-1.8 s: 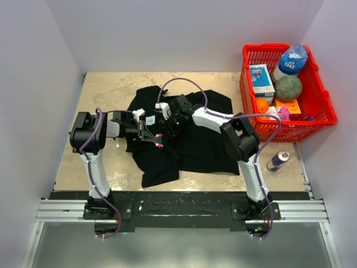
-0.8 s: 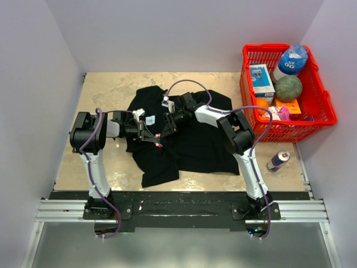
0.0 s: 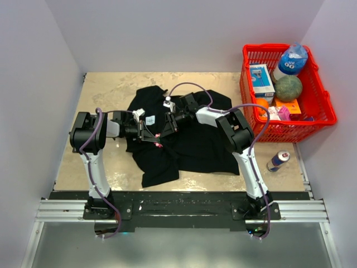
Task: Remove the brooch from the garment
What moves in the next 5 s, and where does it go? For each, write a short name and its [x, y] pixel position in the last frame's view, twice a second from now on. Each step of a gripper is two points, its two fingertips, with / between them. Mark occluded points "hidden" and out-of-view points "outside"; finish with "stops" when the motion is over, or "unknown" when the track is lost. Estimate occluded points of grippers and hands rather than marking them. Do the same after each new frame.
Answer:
pink and green flower brooch: [158, 140] [158, 140] [158, 140] [158, 140] [156, 131] [146, 130] [140, 130] [148, 133] [154, 136] [159, 139] [163, 139]
robot's left gripper: [158, 141]/[158, 141] [158, 141]/[158, 141] [158, 141]/[158, 141] [157, 140]/[158, 140] [154, 131]/[155, 131] [149, 134]/[150, 134] [135, 130]/[136, 130] [138, 130]/[139, 130] [160, 132]/[160, 132] [159, 141]/[159, 141] [162, 139]/[162, 139]
robot's right gripper: [160, 137]/[162, 137] [160, 137]/[162, 137] [160, 138]/[162, 137] [166, 130]/[168, 128] [175, 133]/[177, 129] [179, 134]/[182, 131] [178, 134]/[182, 131] [177, 134]/[180, 131] [168, 138]/[171, 136] [166, 138]/[169, 137] [167, 138]/[167, 138]

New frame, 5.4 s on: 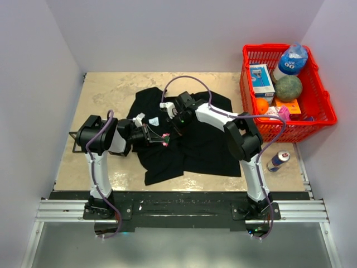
pink and green flower brooch: [166, 140] [170, 138] [165, 137] [159, 136] [160, 122] [159, 126] [159, 139] stops
black T-shirt: [185, 136] [187, 135] [190, 135] stops
robot's left gripper: [166, 139]/[166, 139] [170, 136]/[170, 136] [166, 122]/[167, 122] [159, 128]/[159, 128] [160, 116]/[161, 116] [161, 118]/[161, 118] [161, 132]/[161, 132] [153, 130]/[153, 130] [155, 118]/[155, 118] [155, 129]/[155, 128] [155, 135]/[155, 135]
robot's right gripper: [171, 140]/[171, 140] [175, 140]/[175, 140] [178, 140]/[178, 139] [180, 130]/[182, 128] [177, 115]/[183, 108] [192, 122]/[198, 117] [207, 135]/[212, 131] [215, 130]/[221, 126] [185, 120]/[190, 114] [180, 145]/[183, 139] [162, 155]/[163, 150]

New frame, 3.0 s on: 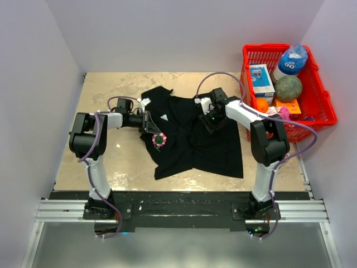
robot's left gripper: [161, 133]/[161, 133] [153, 128]/[153, 128] [155, 119]/[155, 119] [155, 129]/[156, 129] [155, 135]/[155, 135] stops
robot's right gripper: [208, 135]/[214, 131] [214, 129]/[220, 125] [184, 121]/[189, 115] [179, 146]/[182, 140] [161, 156]/[163, 150] [159, 154]/[160, 150] [159, 150]/[159, 148] [159, 148]/[159, 148] [160, 145]/[160, 145] [158, 144]/[158, 144] [166, 137]/[166, 137]

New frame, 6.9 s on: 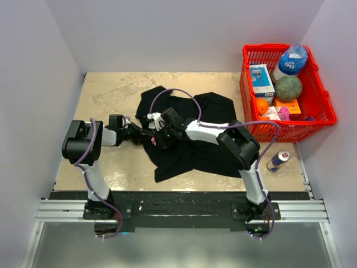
pink and green flower brooch: [155, 140] [154, 138] [154, 136] [154, 134] [153, 132] [153, 130] [153, 129] [153, 127] [152, 125] [152, 123] [152, 121]
robot's left gripper: [154, 136]/[154, 136] [153, 136]/[153, 135] [153, 132]/[153, 132] [154, 118]/[154, 117] [150, 119]/[150, 119] [149, 121]/[149, 121] [148, 119]/[148, 118] [147, 123]/[147, 122] [147, 124]/[147, 123] [147, 122]/[147, 121] [150, 118]/[150, 118]
robot's right gripper: [157, 149]/[159, 147] [162, 146]/[162, 146] [157, 138]/[157, 138] [162, 136]/[162, 136] [163, 136]/[167, 133] [151, 135]/[154, 132] [152, 136]/[156, 133] [151, 140]/[155, 137] [149, 141]/[152, 139] [151, 138]/[151, 138] [154, 136]/[154, 136]

